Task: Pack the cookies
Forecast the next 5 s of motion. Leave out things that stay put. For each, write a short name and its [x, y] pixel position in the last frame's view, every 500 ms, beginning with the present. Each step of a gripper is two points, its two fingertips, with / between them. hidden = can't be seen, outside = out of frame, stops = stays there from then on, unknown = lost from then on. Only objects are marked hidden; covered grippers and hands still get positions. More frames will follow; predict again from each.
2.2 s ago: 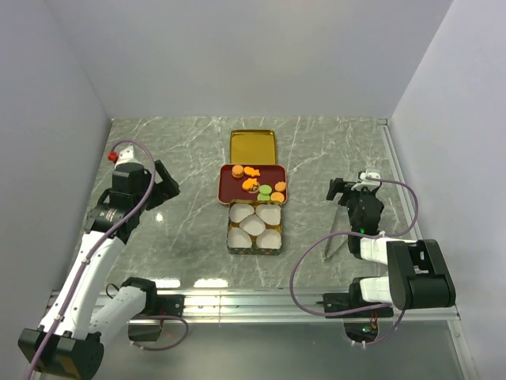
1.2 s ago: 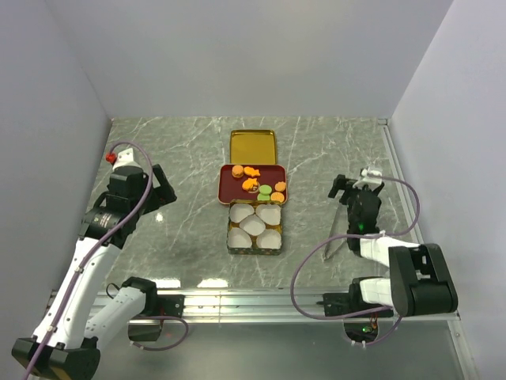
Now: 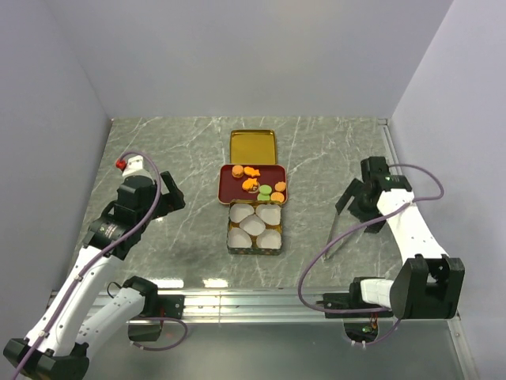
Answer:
metal tongs: [345, 226] [345, 226] [345, 226] [344, 226] [342, 222] [329, 209] [316, 195] [301, 184] [291, 184] [285, 185] [285, 187]
robot's right gripper: [341, 214]/[364, 230] [330, 226]/[351, 242] [327, 231]/[349, 245] [332, 232]/[349, 242] [335, 225]/[348, 234] [340, 204]/[354, 213] [320, 198]/[336, 204] [293, 192]/[310, 195] [281, 195]/[297, 197] [278, 191]/[294, 193] [278, 193]/[293, 194]

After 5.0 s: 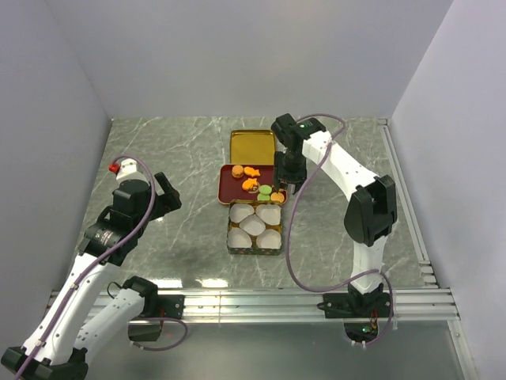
metal tongs: [285, 187] [286, 186] [287, 185] [290, 186] [292, 182] [292, 171] [280, 185] [258, 209] [253, 207] stops
orange flower-shaped cookie: [281, 187] [281, 187] [281, 188] [283, 189] [284, 185] [279, 171] [262, 183] [238, 208] stops
robot's right gripper: [278, 192]/[293, 193] [282, 195]/[293, 196] [285, 191]/[295, 191] [288, 193]/[294, 194] [290, 191]/[296, 192] [287, 178]/[293, 179] [282, 191]/[288, 192] [255, 216]/[261, 216] [249, 212]/[255, 212] stops

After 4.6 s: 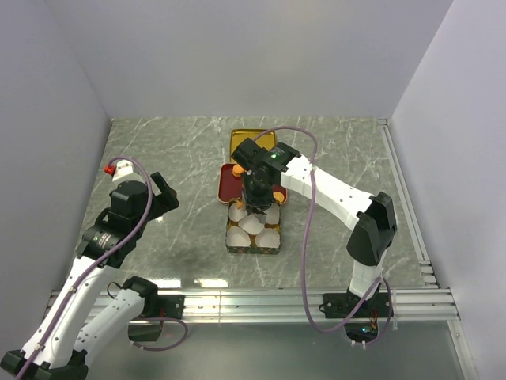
metal tongs: [252, 208] [251, 207] [255, 200] [258, 193] [267, 187] [272, 186] [271, 190] [270, 192] [270, 194] [269, 185] [267, 175]
green round cookie: hidden hidden hidden hidden [265, 189] [265, 189] [265, 189] hidden hidden hidden [258, 162]
robot's right gripper: [250, 213]/[255, 213] [248, 212]/[255, 211] [247, 210]/[257, 210] [247, 199]/[257, 199] [267, 190]/[279, 190] [266, 194]/[281, 193] [265, 198]/[280, 197] [265, 199]/[280, 198] [266, 201]/[277, 201] [264, 192]/[275, 192] [263, 182]/[273, 182]

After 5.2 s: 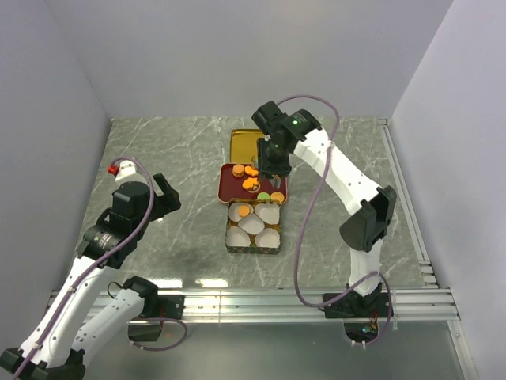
metal tongs: [266, 172] [277, 201] [289, 230] [283, 225] [279, 221] [276, 217] [272, 208] [266, 193] [257, 185] [255, 185] [255, 189]
green round cookie: [258, 162] [264, 185] [276, 213] [273, 210] [270, 208] [267, 208] [262, 208] stops
robot's right gripper: [263, 180]/[274, 180] [273, 208]/[284, 209] [286, 239]/[295, 240] [277, 229]/[287, 229] [276, 228]/[288, 229] [273, 225]/[287, 225] [270, 215]/[285, 216] [263, 200]/[278, 200] [248, 192]/[263, 192] [247, 194]/[263, 194] [246, 199]/[261, 199]

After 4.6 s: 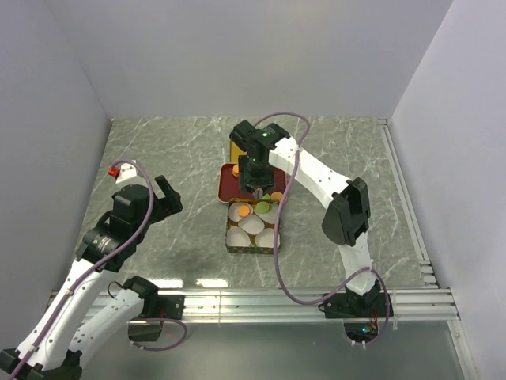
metal tongs: [255, 186] [255, 190] [255, 194] [257, 195] [260, 188] [269, 182] [281, 198] [262, 221] [251, 236] [250, 240] [249, 244]
orange fish-shaped cookie: hidden hidden hidden hidden hidden [262, 175] [269, 186] [250, 207] [239, 223] [239, 225] [237, 229]
robot's right gripper: [247, 195]/[262, 195] [247, 198]/[262, 198] [249, 200]/[262, 199] [252, 202]/[262, 202] [256, 196]/[266, 196] [262, 184]/[273, 184] [282, 206]/[294, 207] [263, 230]/[274, 229] [246, 246]/[257, 244] [246, 249]/[256, 247] [245, 253]/[257, 251]

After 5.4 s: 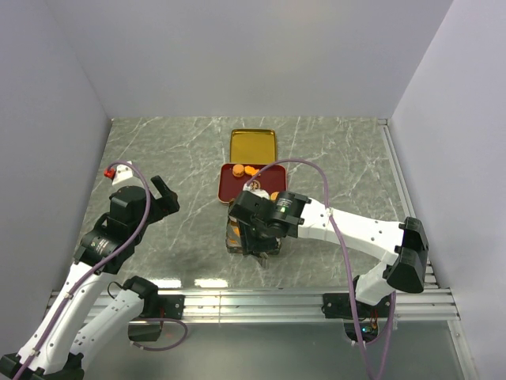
metal tongs: [249, 243] [248, 241] [240, 224] [253, 199] [262, 186] [259, 176] [259, 177] [259, 182] [260, 185] [267, 186] [272, 185]
orange fish-shaped cookie: [251, 171] [251, 171] hidden [251, 171] [251, 171] hidden hidden hidden [251, 169] [256, 176] [260, 183]
robot's right gripper: [245, 254]/[259, 252] [244, 252]/[259, 250] [236, 234]/[252, 232] [248, 209]/[264, 208] [258, 192]/[273, 191] [254, 187]/[267, 186] [255, 188]/[268, 187] [256, 194]/[268, 193] [259, 198]/[269, 197] [264, 192]/[272, 191] [271, 190]/[279, 190]

